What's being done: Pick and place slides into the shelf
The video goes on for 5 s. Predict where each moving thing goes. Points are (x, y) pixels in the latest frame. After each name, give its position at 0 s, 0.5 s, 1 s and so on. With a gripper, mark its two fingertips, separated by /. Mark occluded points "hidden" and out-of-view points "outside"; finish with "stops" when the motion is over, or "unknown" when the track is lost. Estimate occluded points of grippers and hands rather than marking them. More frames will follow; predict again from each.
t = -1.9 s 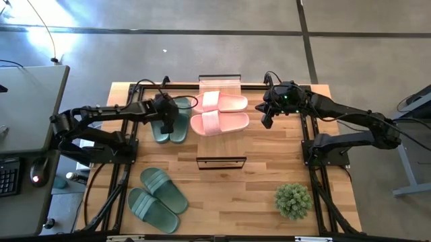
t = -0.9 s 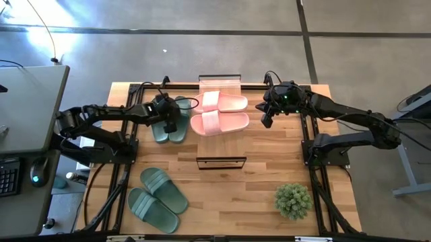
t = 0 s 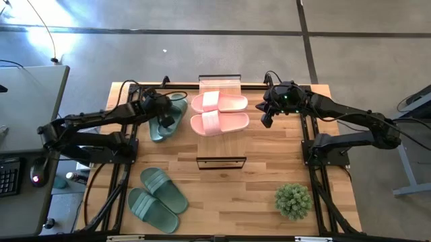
teal slide sandal: (174, 115) (171, 99) (179, 81) (188, 78) (196, 76) (196, 76) (197, 77) (198, 77) (200, 77) (203, 78) (229, 69)
robot's left gripper: (168, 102)/(168, 103) (166, 86)/(166, 86) (172, 65)/(172, 65) (188, 59)/(188, 59) (192, 60)/(192, 60) (193, 60)/(193, 60) (194, 60)/(194, 60) (194, 60)/(194, 60) (195, 60)/(195, 61) (196, 59)/(198, 66) (186, 52)/(190, 61)
robot's right gripper: (256, 106)/(256, 106) (255, 104)/(255, 104) (234, 93)/(235, 88) (200, 104)/(198, 97) (193, 98)/(191, 92) (192, 107)/(188, 98) (190, 101)/(186, 93) (185, 102)/(182, 93) (186, 96)/(186, 95) (190, 94)/(190, 92) (220, 73)/(220, 71)

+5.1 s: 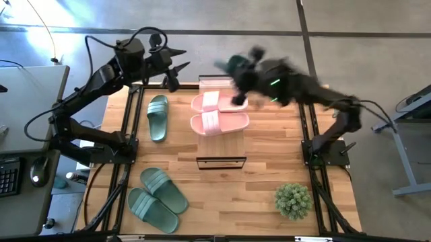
teal slide sandal: (236, 67) (259, 52) (260, 56) (249, 69) (238, 73) (230, 74) (228, 74) (229, 73) (230, 72) (233, 72) (236, 73)
robot's left gripper: (187, 53)/(190, 63) (203, 70)/(204, 80) (203, 68)/(204, 77) (212, 77)/(211, 87) (211, 77)/(210, 87) (210, 77)/(209, 87) (209, 83)/(208, 87) (209, 82)/(209, 84) (210, 82)/(209, 83) (211, 81)/(211, 83) (213, 78)/(213, 80)
robot's right gripper: (230, 66)/(230, 64) (270, 51)/(271, 48) (286, 61)/(287, 59) (278, 69)/(278, 67) (269, 70)/(269, 68) (256, 72)/(256, 69) (255, 69)/(255, 67) (255, 69)/(256, 67) (255, 70)/(256, 66) (261, 79)/(261, 74) (267, 86)/(270, 71)

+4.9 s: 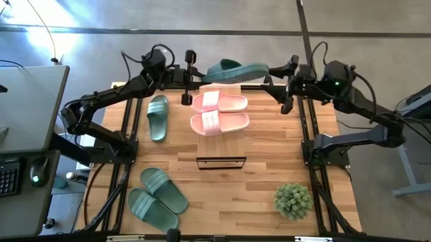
teal slide sandal: (235, 73) (240, 74) (238, 77) (237, 75) (236, 73) (236, 74) (247, 75) (261, 77) (275, 79) (282, 87) (278, 96)
robot's left gripper: (213, 79)/(213, 81) (215, 77)/(215, 78) (215, 76)/(215, 77) (213, 74)/(213, 75) (213, 74)/(213, 75) (214, 76)/(214, 77) (213, 74)/(212, 82) (206, 74)/(205, 83) (207, 79)/(205, 87) (209, 83)/(207, 91) (209, 86)/(207, 94)
robot's right gripper: (263, 85)/(265, 71) (291, 73)/(292, 70) (279, 77)/(278, 86) (271, 76)/(273, 85) (263, 71)/(265, 78) (263, 74)/(263, 76) (269, 67)/(270, 68) (287, 72)/(287, 74) (297, 78)/(298, 79) (302, 85)/(303, 86) (291, 91)/(292, 92)

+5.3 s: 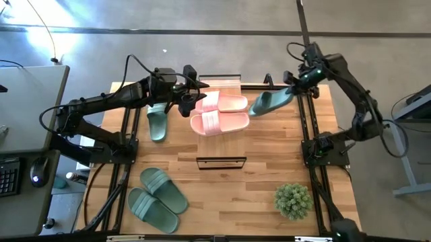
teal slide sandal: (272, 101) (258, 104) (249, 105) (241, 105) (236, 106) (235, 106) (234, 106) (234, 106) (233, 106) (231, 106) (229, 106)
robot's right gripper: (286, 94)/(287, 94) (273, 96)/(274, 96) (261, 100)/(262, 101) (255, 102)/(256, 102) (251, 102)/(253, 102) (250, 102)/(257, 102) (251, 99)/(259, 98) (265, 98)/(266, 98) (261, 107)/(261, 107) (254, 108)/(254, 108) (256, 109)/(256, 109)

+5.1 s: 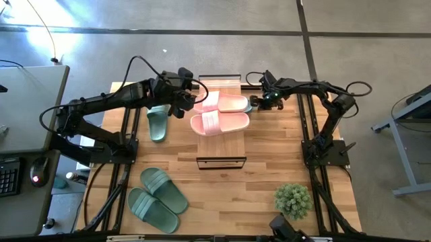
teal slide sandal: (158, 118) (158, 118) (158, 118) (158, 118) (158, 118) (158, 118) (177, 117) stops
robot's left gripper: (199, 88)/(197, 96) (175, 95)/(174, 102) (161, 105)/(161, 112) (157, 117)/(158, 123) (150, 130)/(153, 135) (150, 135)/(153, 140) (167, 131)/(169, 136) (176, 125)/(178, 130) (179, 114)/(179, 116) (172, 106)/(172, 109) (171, 106)/(171, 114)
robot's right gripper: (258, 110)/(258, 110) (267, 100)/(267, 100) (265, 93)/(265, 93) (263, 93)/(263, 93) stops

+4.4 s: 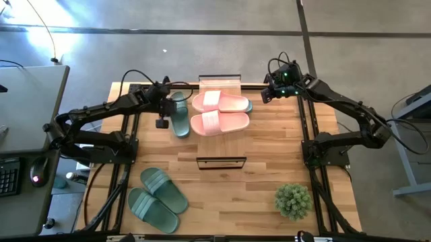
teal slide sandal: (180, 115) (180, 115) (178, 115) (174, 115) (170, 116) (168, 117) stops
robot's left gripper: (174, 107)/(174, 110) (172, 106)/(171, 115) (172, 107)/(173, 111) (170, 106)/(170, 106) (161, 108)/(161, 108) (154, 110)/(154, 110) (156, 113)/(156, 113) (155, 113)/(159, 114) (158, 107)/(166, 110) (157, 101)/(161, 105) (163, 127)/(163, 128)
robot's right gripper: (262, 91)/(262, 91) (262, 91)/(262, 91) (262, 91)/(262, 91) (262, 91)/(262, 91) (259, 89)/(259, 89) (258, 90)/(258, 90) (257, 93)/(257, 93) (258, 94)/(258, 94) (258, 95)/(258, 95) (258, 95)/(258, 95) (267, 101)/(267, 101)

